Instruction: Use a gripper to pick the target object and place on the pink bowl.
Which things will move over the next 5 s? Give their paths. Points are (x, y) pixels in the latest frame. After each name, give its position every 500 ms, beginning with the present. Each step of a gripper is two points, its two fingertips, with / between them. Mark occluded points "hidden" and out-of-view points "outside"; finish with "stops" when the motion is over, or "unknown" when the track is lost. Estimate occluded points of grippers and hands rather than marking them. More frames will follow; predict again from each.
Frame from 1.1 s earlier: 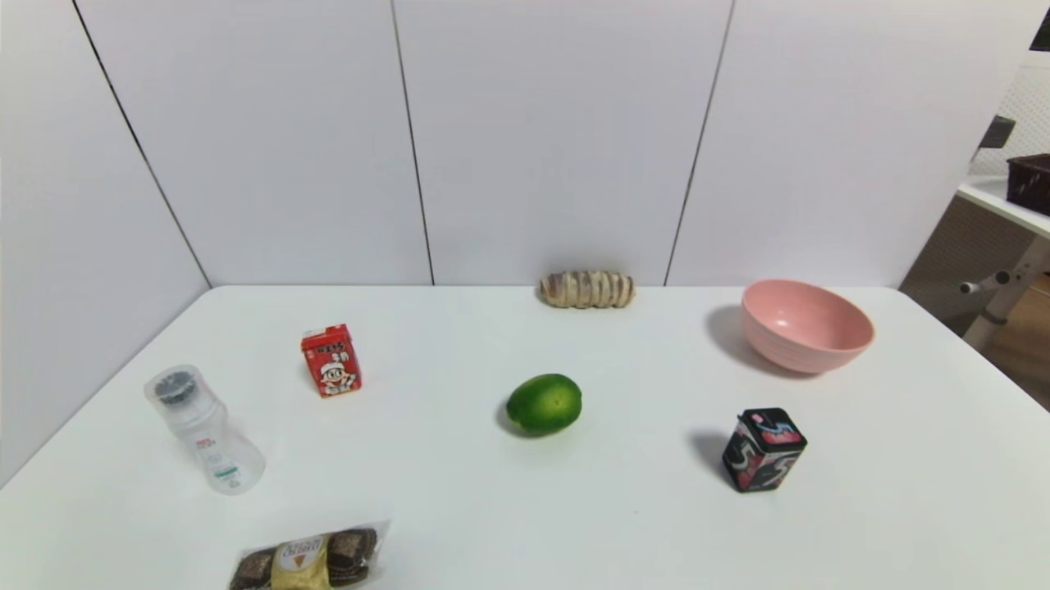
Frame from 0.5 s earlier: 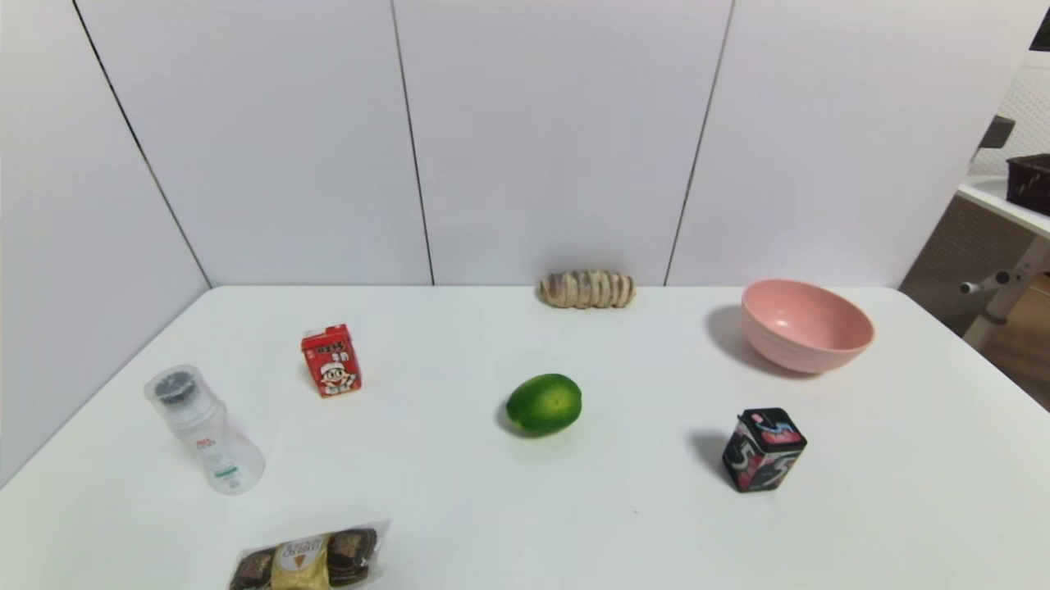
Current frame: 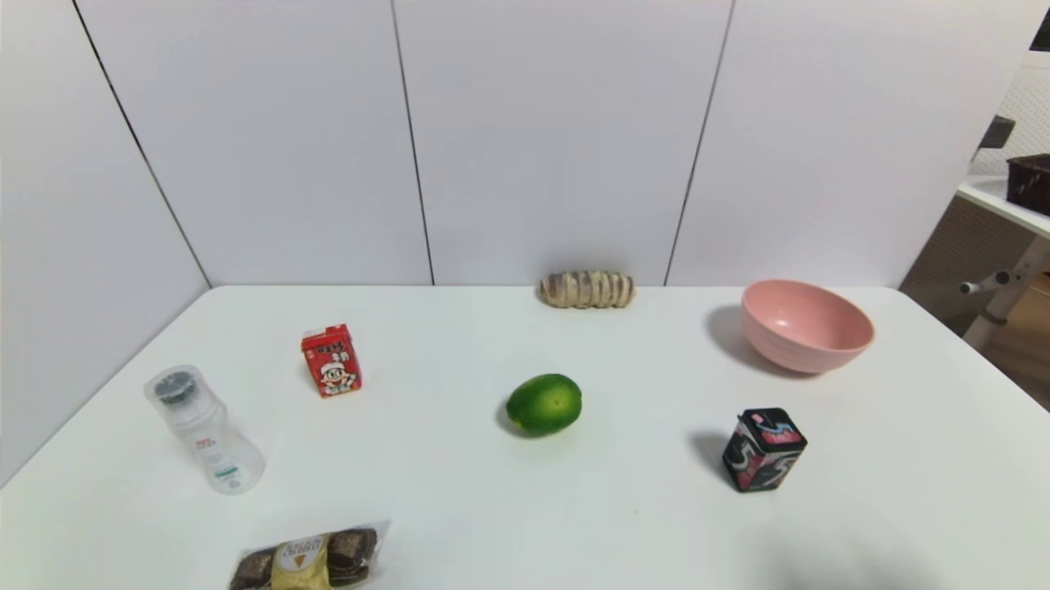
black gum container: (765, 449) (765, 449) (765, 449) (765, 449) (765, 449) (765, 449) (765, 449) (777, 384) (799, 286) (815, 265) (798, 281)
robot's right gripper: outside (929, 362)/(1011, 320) (794, 341)/(882, 325) (726, 390)/(823, 385) (721, 439)/(819, 435) (731, 456)/(813, 451) (750, 456)/(793, 453) (752, 411)/(794, 410) (788, 273)/(830, 276) (801, 255)/(840, 257) (789, 278)/(825, 280)

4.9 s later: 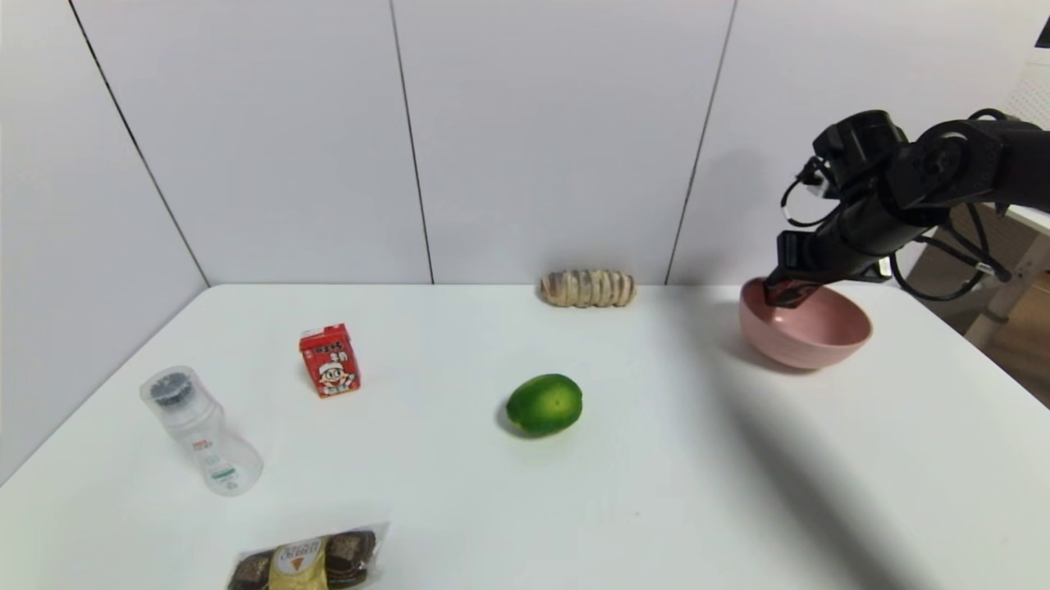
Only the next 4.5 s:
black gum container: (797, 279) (804, 299) (810, 316) (804, 316) (798, 315) stops
robot's right gripper: (788, 275)/(824, 277) (801, 308)/(838, 310) (796, 317)/(833, 319) (794, 316)/(831, 318) (781, 315)/(840, 318) (816, 272)/(902, 278) (975, 322)/outside outside outside outside

